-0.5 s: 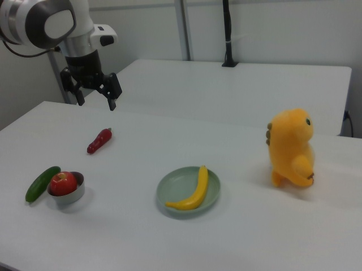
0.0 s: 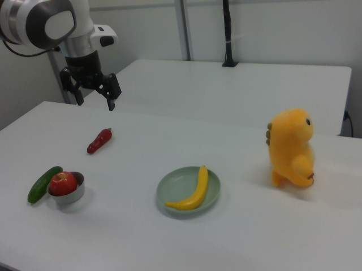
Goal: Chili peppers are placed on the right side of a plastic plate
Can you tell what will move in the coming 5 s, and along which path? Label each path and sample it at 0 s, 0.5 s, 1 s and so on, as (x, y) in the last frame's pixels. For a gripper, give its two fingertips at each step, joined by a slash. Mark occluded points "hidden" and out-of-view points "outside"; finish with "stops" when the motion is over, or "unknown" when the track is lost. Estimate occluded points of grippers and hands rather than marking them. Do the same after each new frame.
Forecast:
red chili pepper: (100, 141) (100, 141) (100, 141) (100, 141) (100, 141) (100, 141) (100, 141) (100, 141) (103, 130) (106, 119) (113, 109)
gripper: (112, 109)/(84, 104) (113, 110)/(84, 105) (116, 114)/(88, 109) (109, 111)/(83, 107) (105, 110)/(83, 106) (107, 119)/(88, 115) (110, 130)/(94, 125) (108, 141)/(92, 137) (106, 142)/(99, 140) (106, 137)/(100, 135) (116, 107)/(110, 105)

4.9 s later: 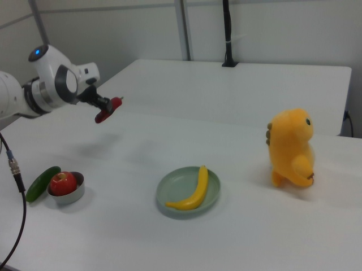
red chili pepper: (109, 110) (131, 109) (154, 109) (179, 125) (206, 160) (233, 195) (234, 201) (232, 204) stops
gripper: (112, 112)/(106, 110) (130, 93)/(125, 90) (155, 98)/(148, 96) (188, 133)/(178, 131) (216, 178)/(205, 175) (241, 200)/(231, 195) (239, 203)/(227, 197) (245, 200)/(218, 187) (236, 167)/(209, 154) (199, 148)/(178, 131) (145, 116)/(129, 99)

